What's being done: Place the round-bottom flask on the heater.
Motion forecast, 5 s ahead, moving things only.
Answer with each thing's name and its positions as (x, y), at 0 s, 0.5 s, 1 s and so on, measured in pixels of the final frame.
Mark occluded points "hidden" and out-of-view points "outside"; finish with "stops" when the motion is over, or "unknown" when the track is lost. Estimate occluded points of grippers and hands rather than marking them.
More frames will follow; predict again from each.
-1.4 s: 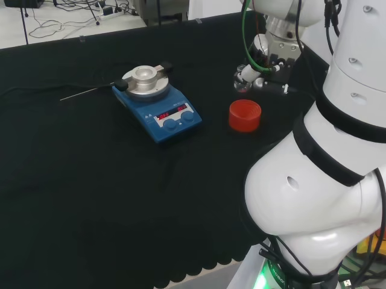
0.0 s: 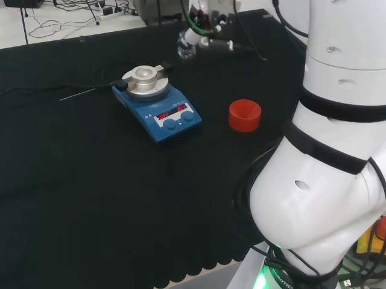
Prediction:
clear glass round-bottom flask: (186, 48) (166, 50) (158, 54) (150, 57) (145, 61) (145, 64) (144, 66) stops
robot's hand: (187, 41) (167, 43) (158, 47) (148, 49) (145, 54) (145, 57) (145, 58) (143, 60) (145, 62) (146, 58) (142, 51)

